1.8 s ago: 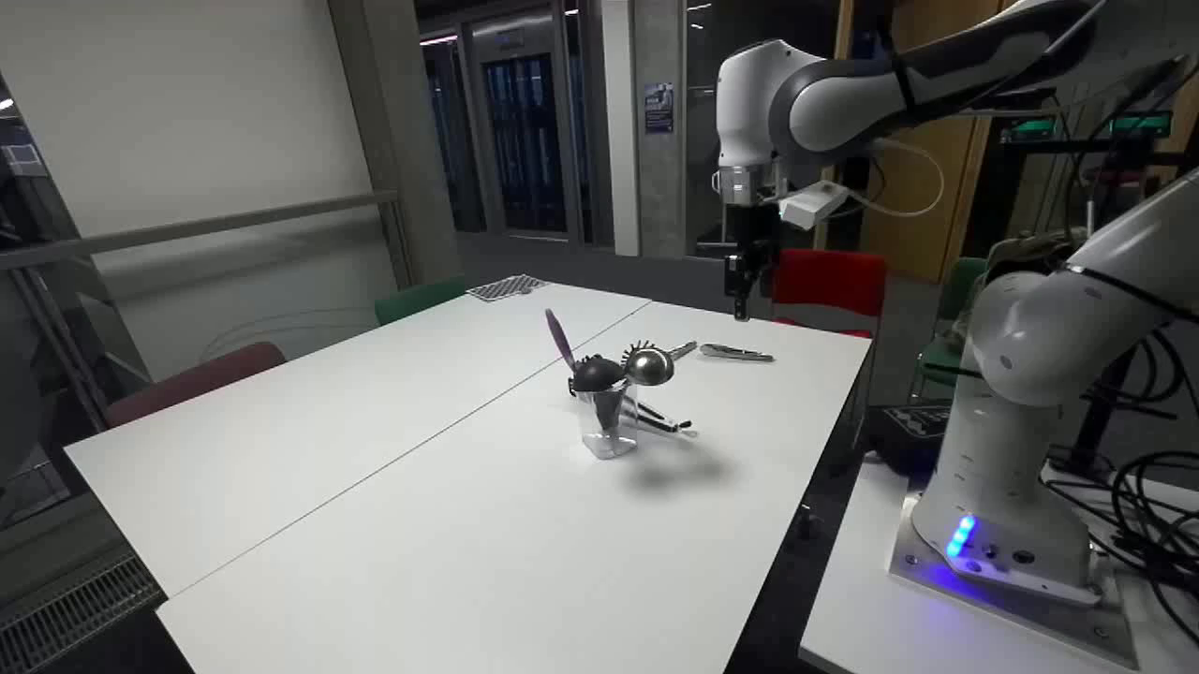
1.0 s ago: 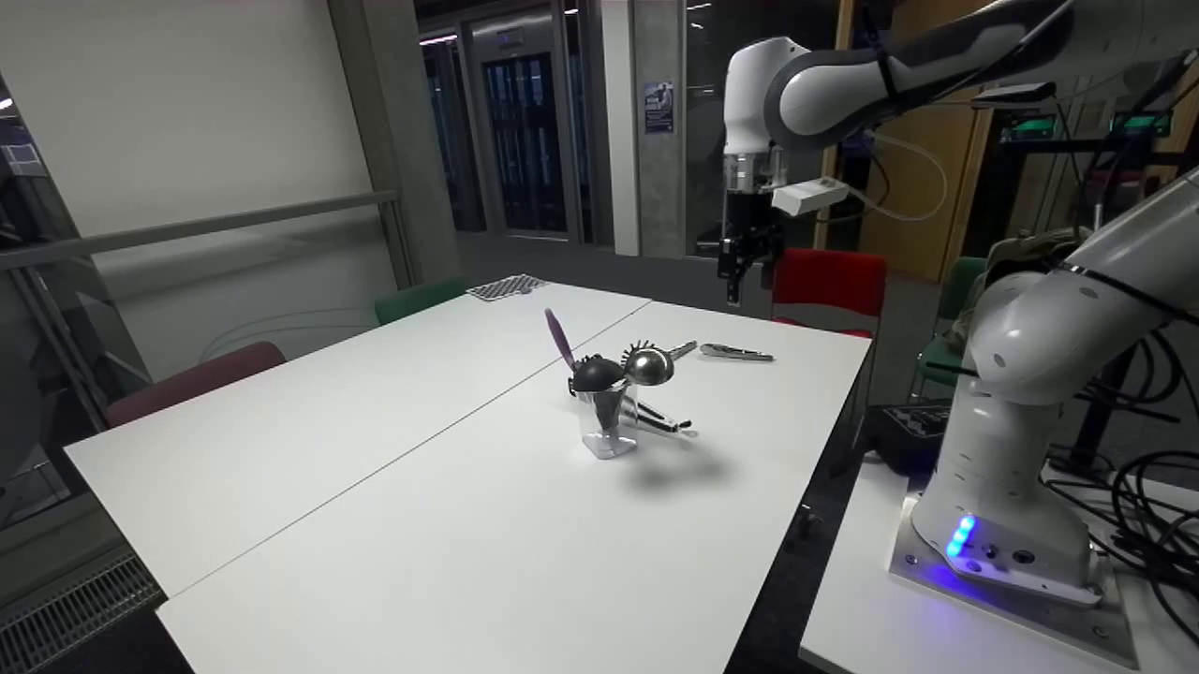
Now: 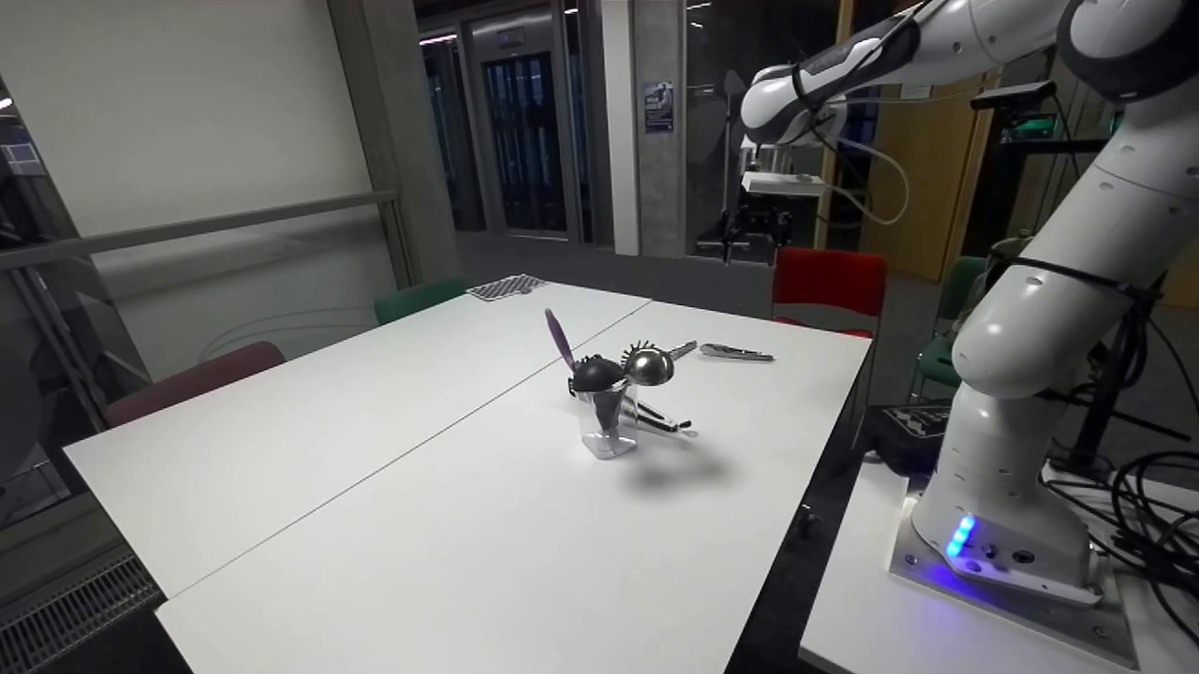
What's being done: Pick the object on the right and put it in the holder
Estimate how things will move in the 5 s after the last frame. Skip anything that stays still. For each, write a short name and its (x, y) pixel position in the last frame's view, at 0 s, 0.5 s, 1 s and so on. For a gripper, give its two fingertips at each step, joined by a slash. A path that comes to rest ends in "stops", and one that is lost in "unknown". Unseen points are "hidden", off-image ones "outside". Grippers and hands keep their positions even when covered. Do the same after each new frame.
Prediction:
gripper: (770, 265)/(728, 264) (769, 264)/(727, 265) (764, 265)/(724, 272) (748, 271)/(709, 274) (747, 275)/(708, 278) (758, 319)/(724, 322) (752, 320)/(723, 319) (750, 317)/(723, 314) (738, 323)/(718, 319) (745, 325)/(738, 318) (762, 331)/(761, 322)

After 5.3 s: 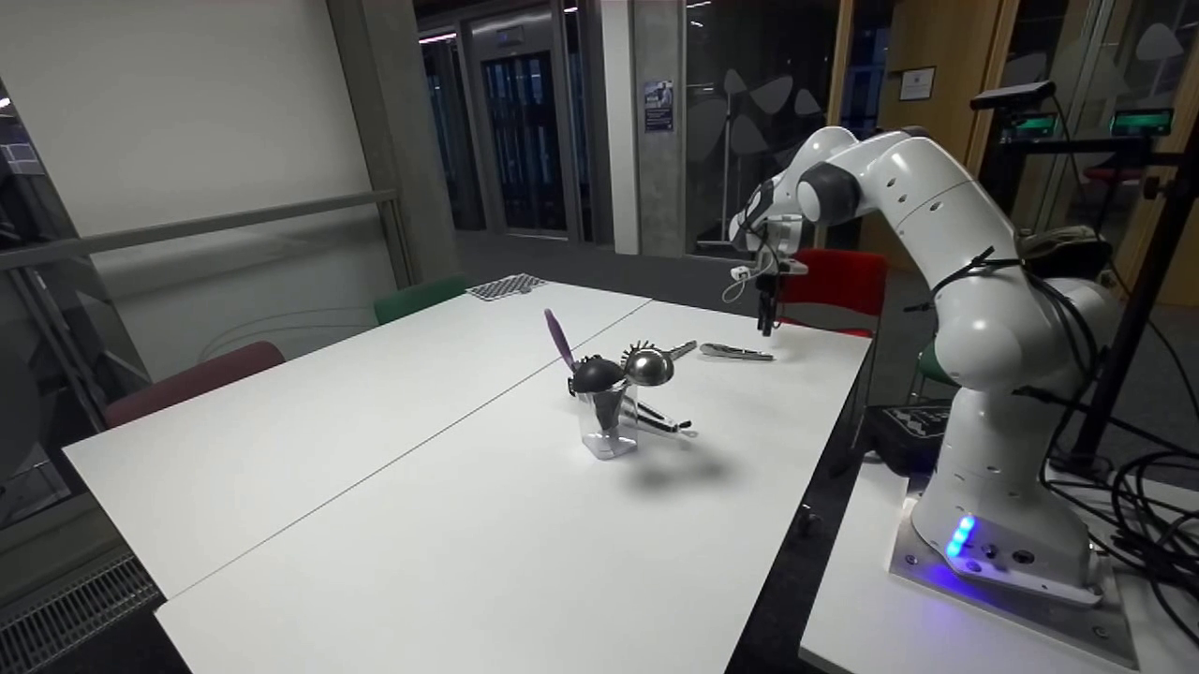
gripper: (767, 334)/(763, 328) (763, 335)/(757, 332) (754, 343)/(751, 340) (758, 344)/(757, 340) (759, 350)/(756, 346) (760, 353)/(756, 348) stops

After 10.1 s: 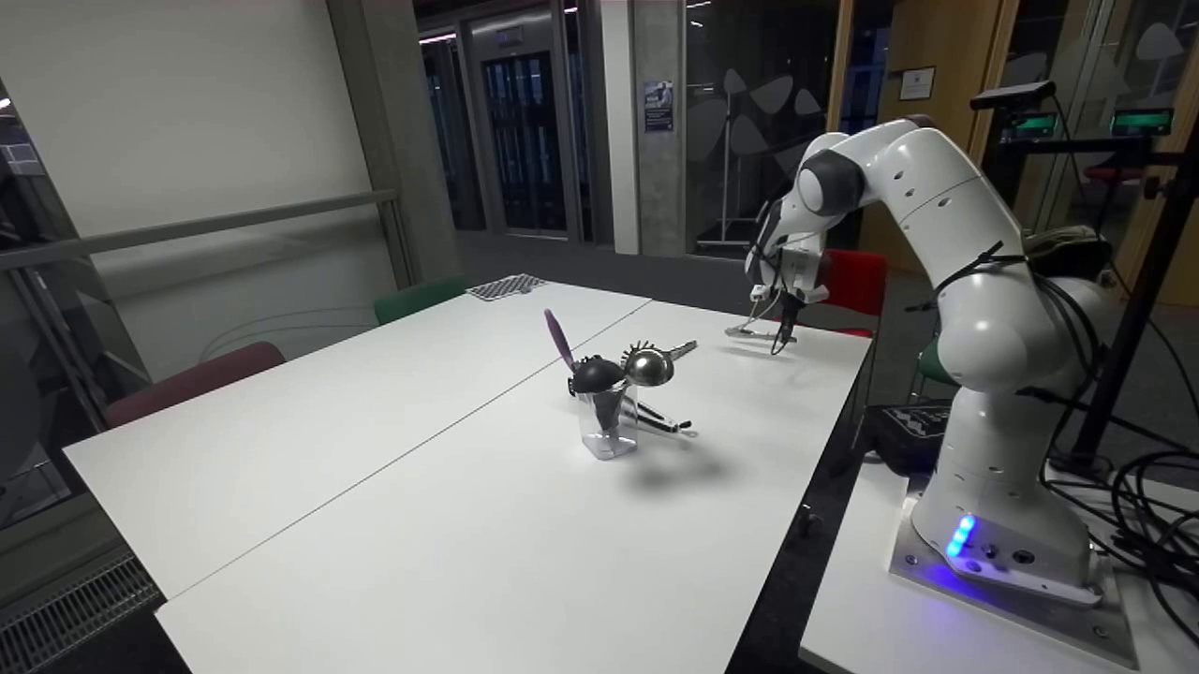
metal tongs: (759, 335) (782, 315) (796, 301) (797, 284) (794, 271) (777, 271) (769, 283) (762, 296) (762, 296) (775, 271) (773, 254)
gripper: (784, 340)/(785, 336) (806, 318)/(806, 313) (830, 299)/(828, 293) (837, 280)/(834, 275) (828, 268)/(824, 262) (812, 267)/(807, 262) (797, 275)/(791, 270) (793, 289)/(787, 284) (793, 289)/(787, 285) (810, 268)/(805, 263) (818, 214)/(812, 208)

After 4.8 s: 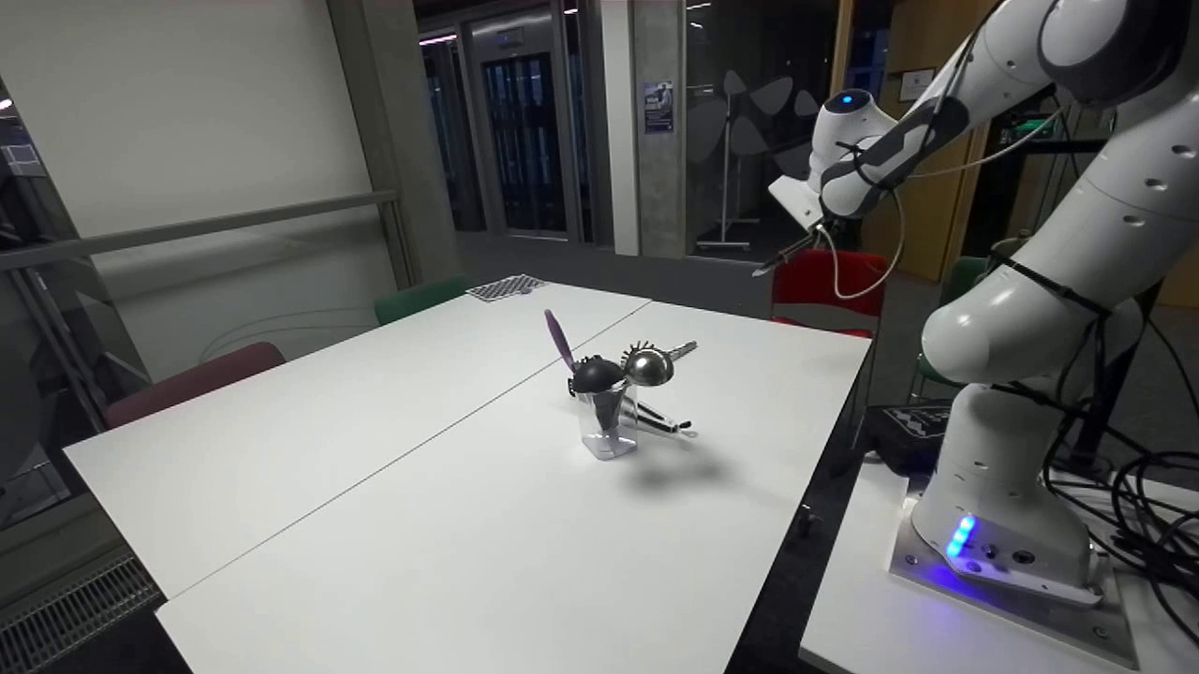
metal tongs: (783, 257) (758, 250) (733, 242) (707, 251) (679, 270) (652, 289) (634, 309) (619, 331) (612, 352) (609, 362) (609, 363)
gripper: (820, 237)/(814, 231) (806, 190)/(800, 184) (768, 188)/(759, 183) (734, 203)/(725, 199) (705, 223)/(696, 219) (670, 241)/(661, 237) (646, 263)/(637, 261) (630, 284)/(621, 282) (623, 306)/(614, 305) (620, 306)/(611, 305) (620, 280)/(611, 278)

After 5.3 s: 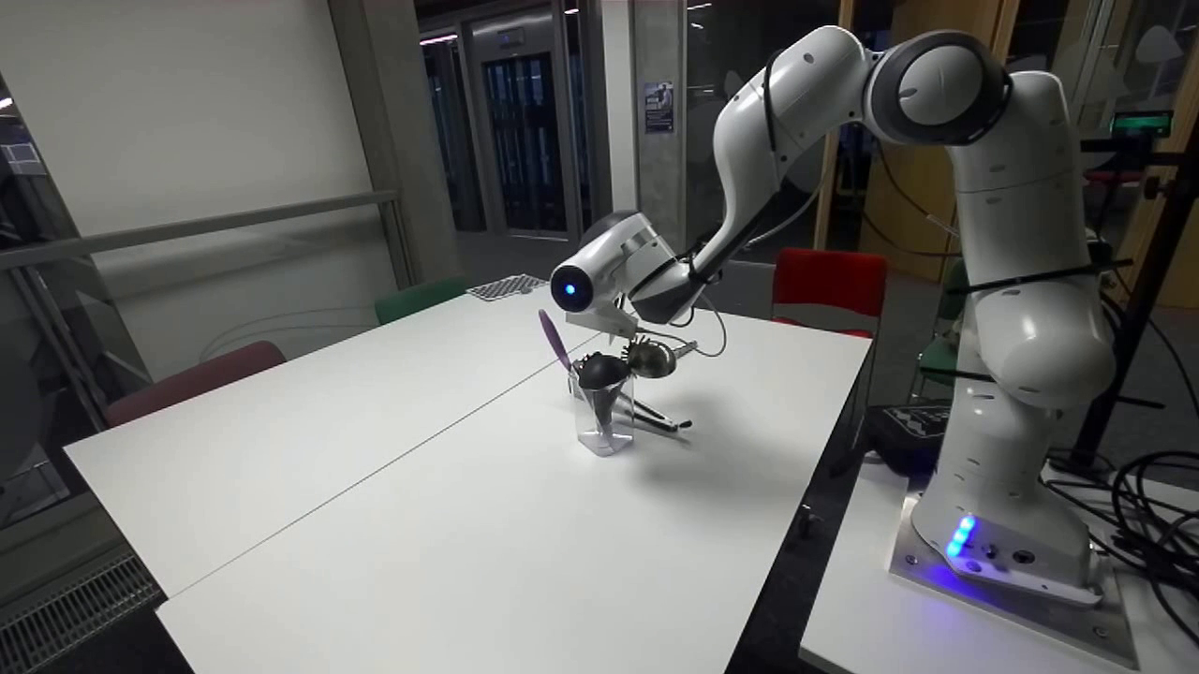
gripper: (629, 268)/(621, 266) (628, 271)/(619, 268) (625, 284)/(616, 282) (628, 289)/(619, 287) (630, 304)/(621, 303) (633, 306)/(611, 304) (635, 296)/(596, 290) (638, 246)/(599, 230) (662, 234)/(628, 213) (691, 215)/(665, 187) (726, 245)/(707, 215)

